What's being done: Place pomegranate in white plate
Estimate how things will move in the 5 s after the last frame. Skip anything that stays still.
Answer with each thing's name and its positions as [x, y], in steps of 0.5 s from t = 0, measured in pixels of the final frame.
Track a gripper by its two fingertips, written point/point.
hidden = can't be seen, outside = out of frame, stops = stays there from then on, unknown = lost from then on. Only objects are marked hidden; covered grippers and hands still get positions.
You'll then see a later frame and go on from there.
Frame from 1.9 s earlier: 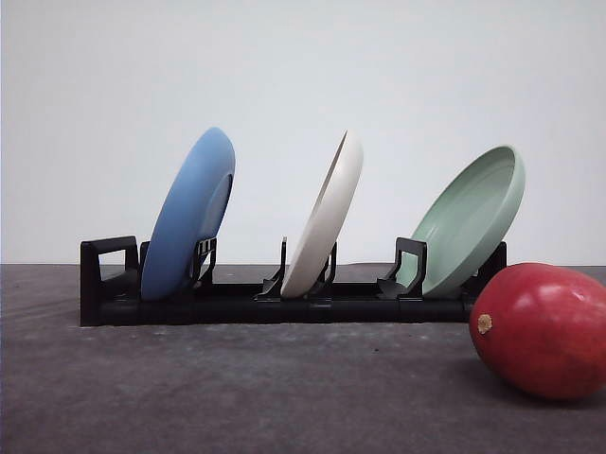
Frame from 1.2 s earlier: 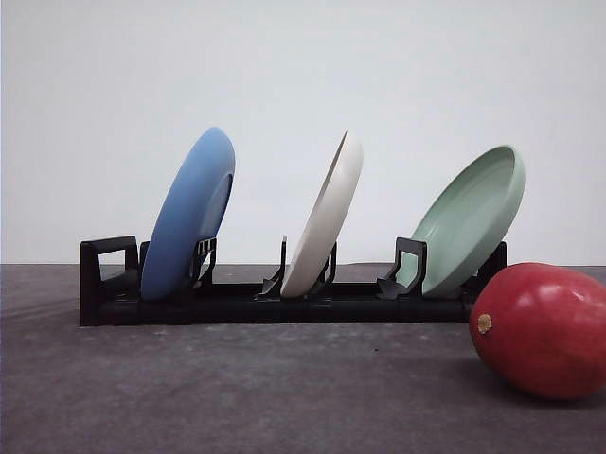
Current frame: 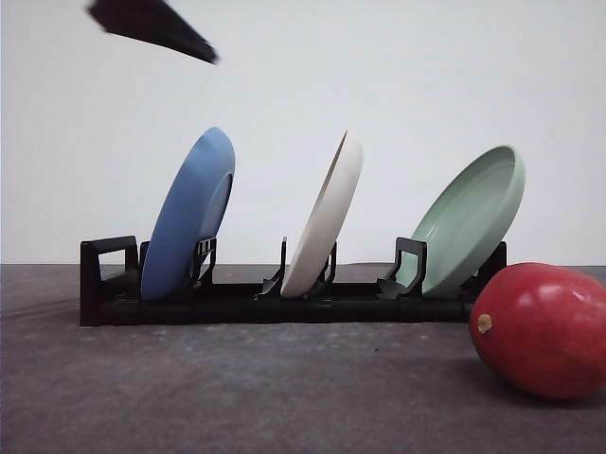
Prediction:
white plate: [323, 216] [323, 216] [323, 216] [324, 203] [317, 145] [254, 110] [191, 144] [177, 319] [188, 370] [189, 381] [189, 381]
robot's left gripper: [228, 48]/outside [327, 139]/[375, 117] [352, 177]/[392, 165] [373, 178]/[373, 178] [378, 73]/[378, 73] outside [294, 93]/[294, 93] [288, 355]/[288, 355] [271, 338]/[336, 414] [202, 177]/[270, 211] outside
robot's right gripper: outside outside outside outside outside outside outside outside outside outside/[567, 9] [491, 126]/[563, 167]

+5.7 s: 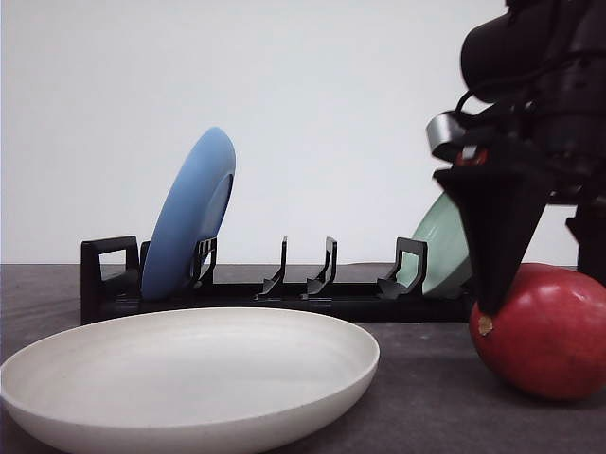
red pomegranate: [544, 331] [542, 330] [495, 300] [312, 206] [231, 306] [212, 324] stops
robot's right gripper: [488, 322]/[571, 338] [479, 349]/[550, 357] [466, 316]/[515, 321] [232, 208]/[286, 225] [152, 322]/[219, 325] [131, 337]/[237, 339] [241, 23]/[322, 74] outside outside outside outside

